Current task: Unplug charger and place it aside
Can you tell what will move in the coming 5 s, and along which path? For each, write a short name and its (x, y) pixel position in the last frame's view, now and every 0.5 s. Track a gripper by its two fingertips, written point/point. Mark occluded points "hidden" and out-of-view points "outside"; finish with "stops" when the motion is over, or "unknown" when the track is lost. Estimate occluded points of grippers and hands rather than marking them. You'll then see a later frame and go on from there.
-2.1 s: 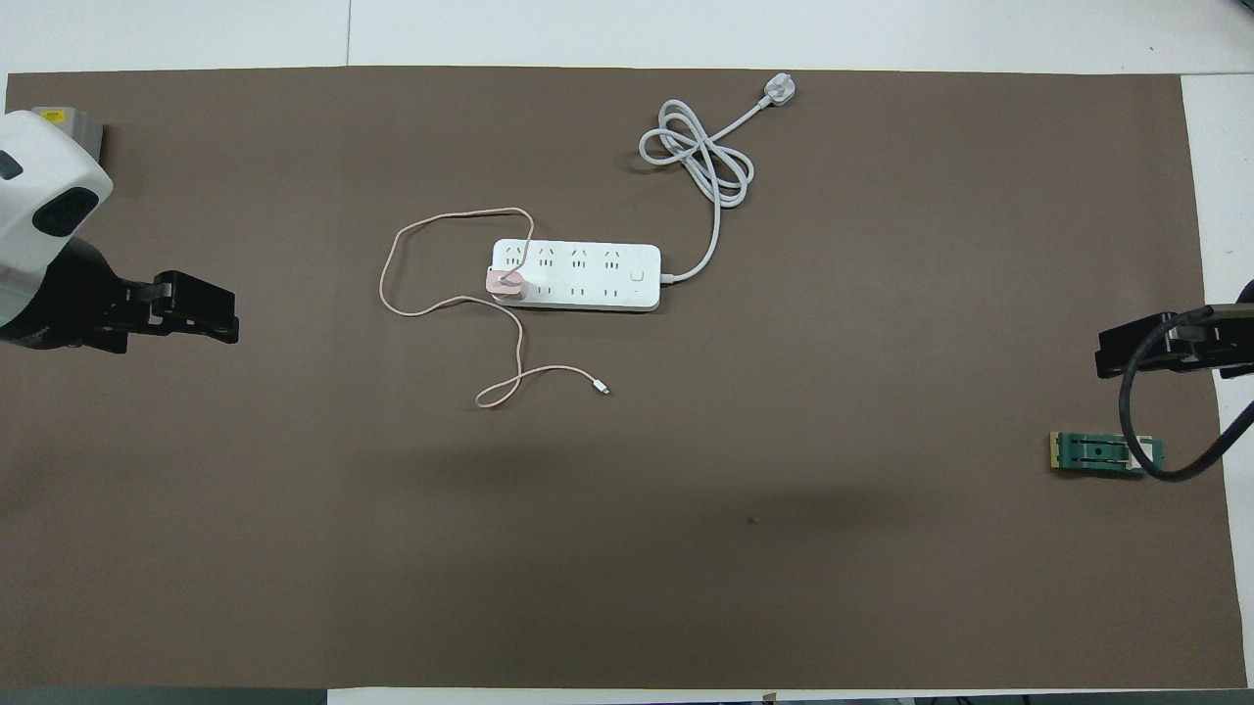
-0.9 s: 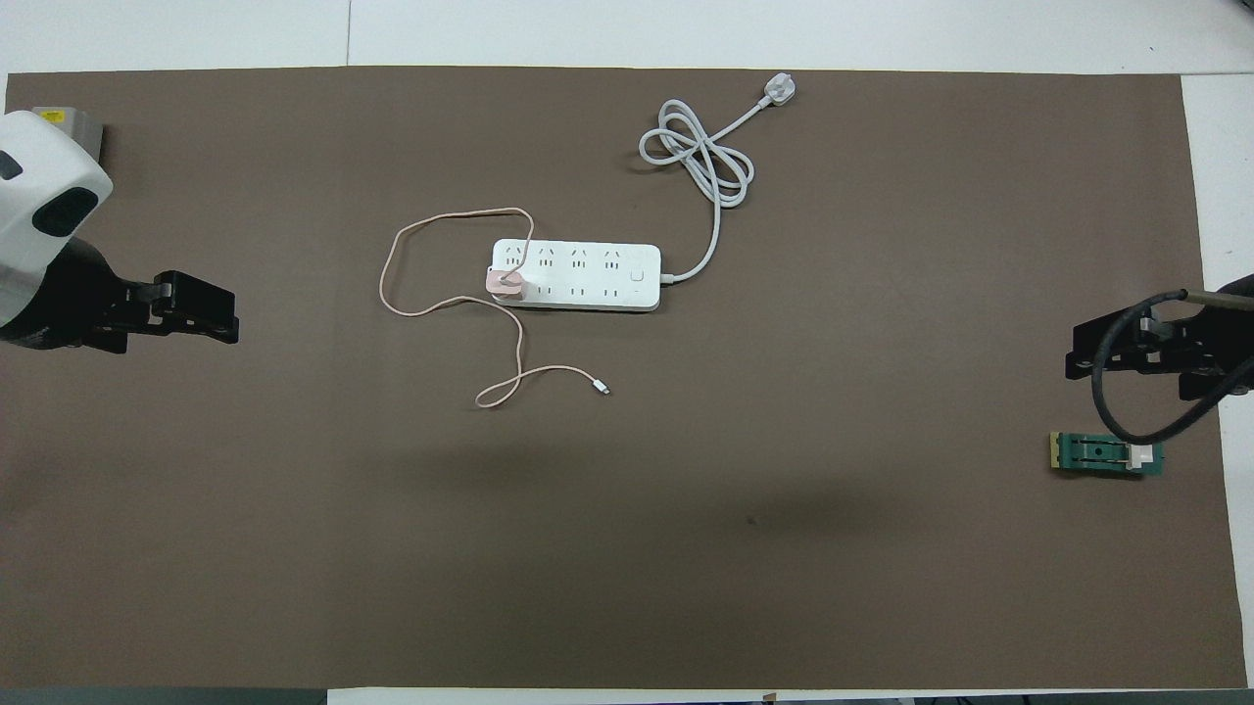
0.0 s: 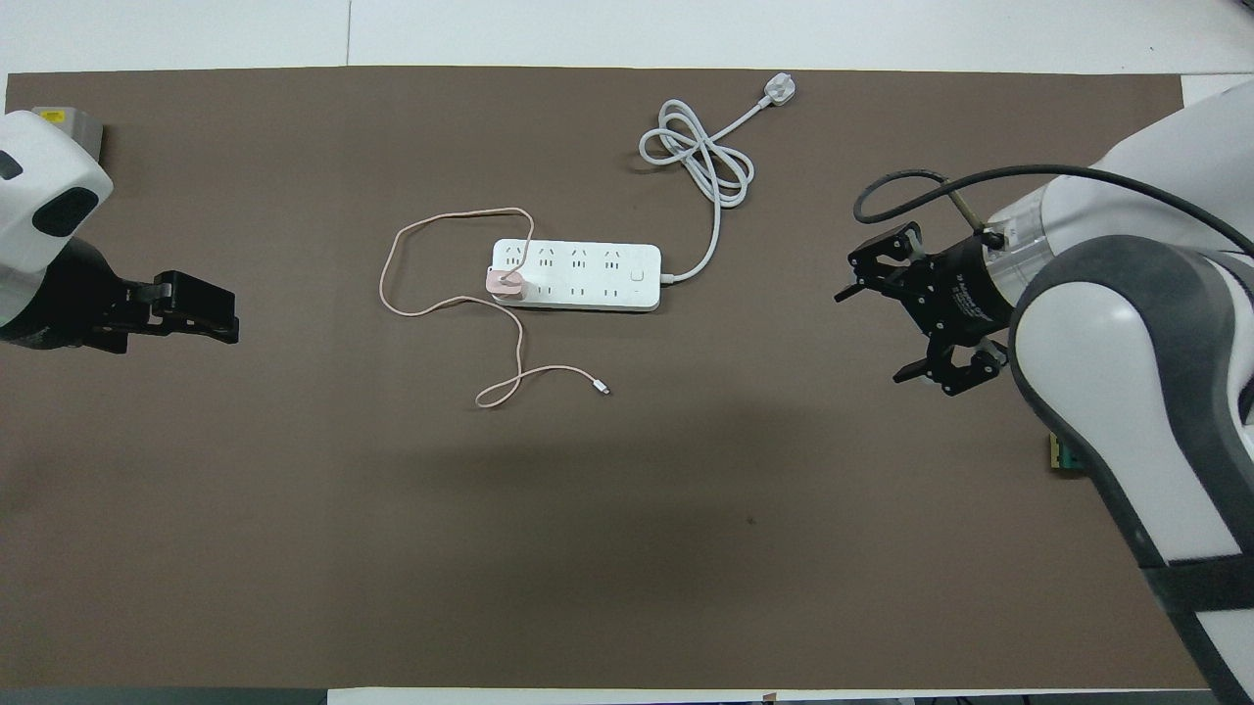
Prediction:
robot's left gripper: (226, 329)/(121, 340) (226, 329)/(121, 340) (226, 329)/(121, 340) (226, 329)/(121, 340) (226, 329)/(121, 340) (226, 329)/(121, 340) (226, 329)/(121, 340) (226, 329)/(121, 340) (230, 341)/(123, 351) (265, 329)/(160, 352) (326, 295)/(267, 377)
robot's right gripper: (896, 370)/(842, 298) (790, 343)/(765, 264) (704, 313)/(700, 240) (676, 308)/(674, 238) (657, 311)/(657, 243) (633, 322)/(630, 257) (637, 301)/(638, 236) (623, 310)/(619, 244) stops

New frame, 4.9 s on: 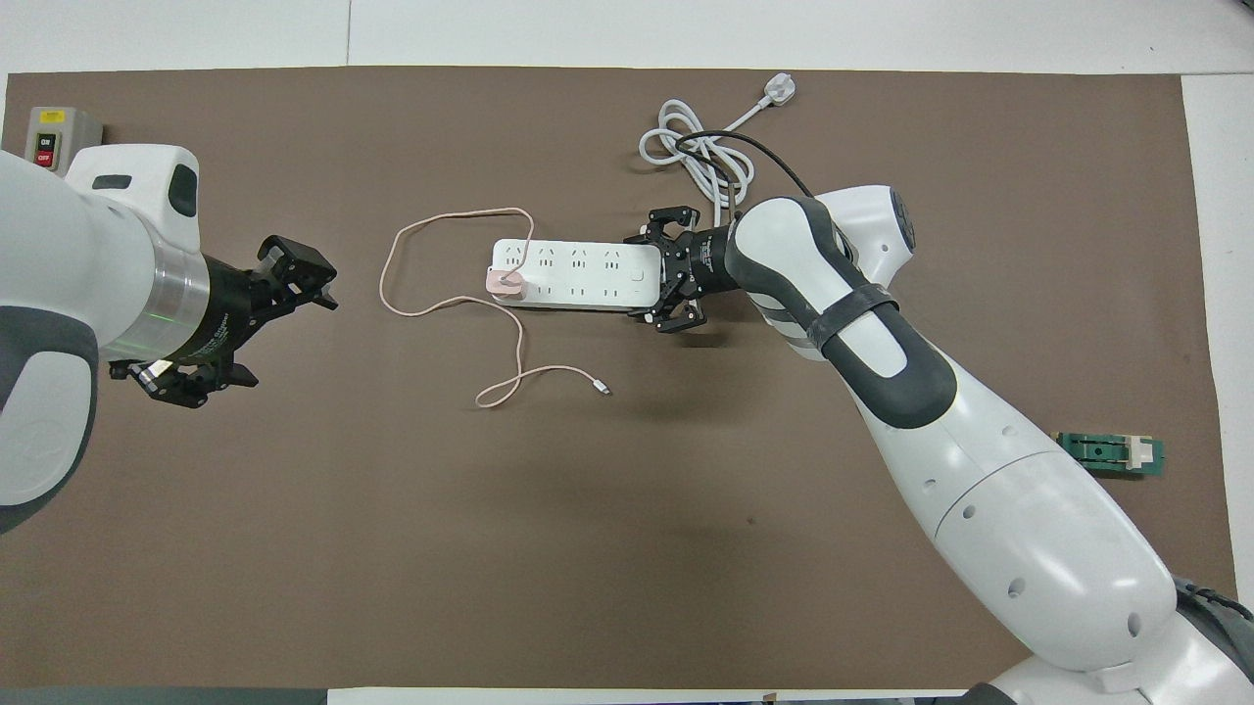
pink charger with cable: (505, 284) (505, 284) (505, 284) (505, 284) (505, 284) (505, 284) (505, 284) (505, 284) (505, 284) (505, 284) (478, 287)
robot's left gripper: (323, 299)/(251, 372) (365, 276)/(361, 361) (436, 249)/(444, 323) (476, 230)/(478, 302) (501, 252)/(499, 322) (505, 261)/(503, 329) (503, 270)/(501, 320) (504, 272)/(503, 296) (505, 272)/(503, 296) (504, 271)/(500, 294) (476, 273)/(467, 300)

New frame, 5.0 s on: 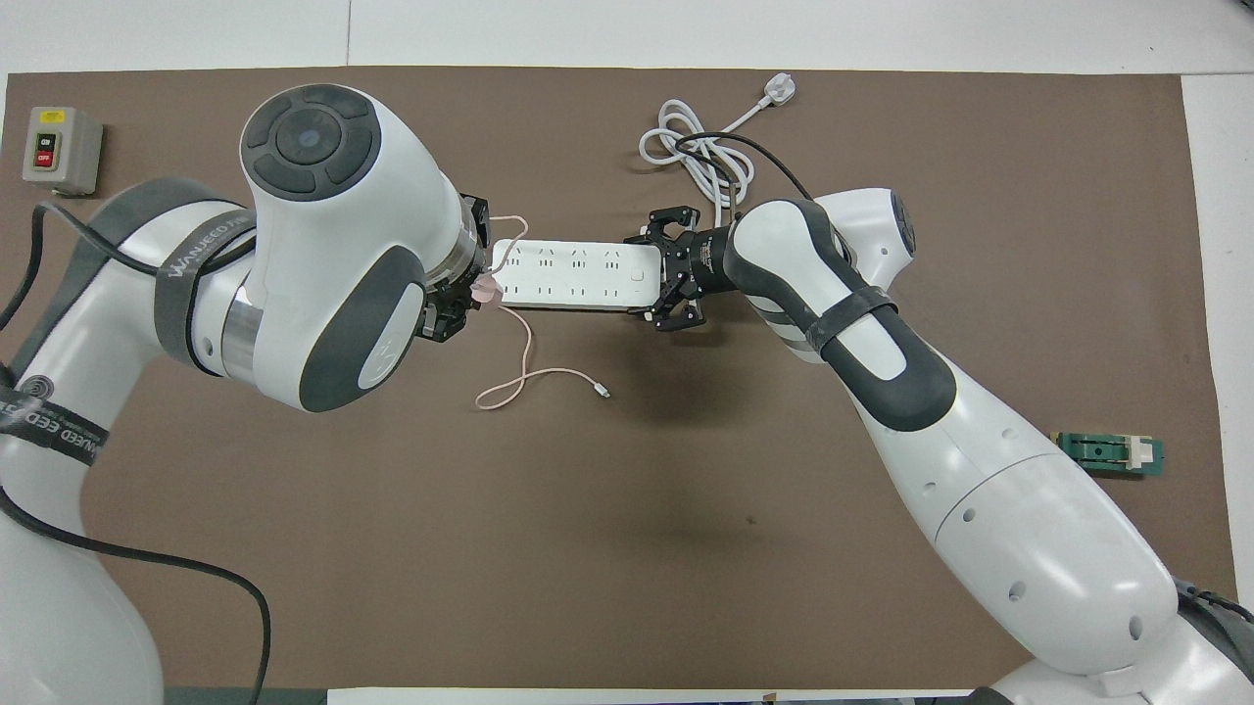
pink charger with cable: (482, 288) (399, 282) (294, 307) (289, 395) (297, 460) (272, 471) (266, 509) stops
robot's left gripper: (477, 272)/(469, 300) (412, 260)/(389, 277) (296, 297)/(268, 298) (302, 390)/(276, 388) (308, 450)/(283, 447) (287, 461)/(254, 458) (220, 435)/(145, 433) (164, 382)/(79, 383) (75, 332)/outside (151, 279)/(43, 278) (163, 287)/(56, 285)
robot's right gripper: (631, 308)/(627, 247) (627, 311)/(624, 246) (623, 306)/(620, 239) (664, 266)/(661, 189) (759, 250)/(744, 164) (883, 264)/(838, 188) (1019, 259)/(942, 225) (1115, 269)/(1017, 263) (1199, 313)/(1089, 316) (1226, 342)/(1110, 345) (1231, 345)/(1114, 349)

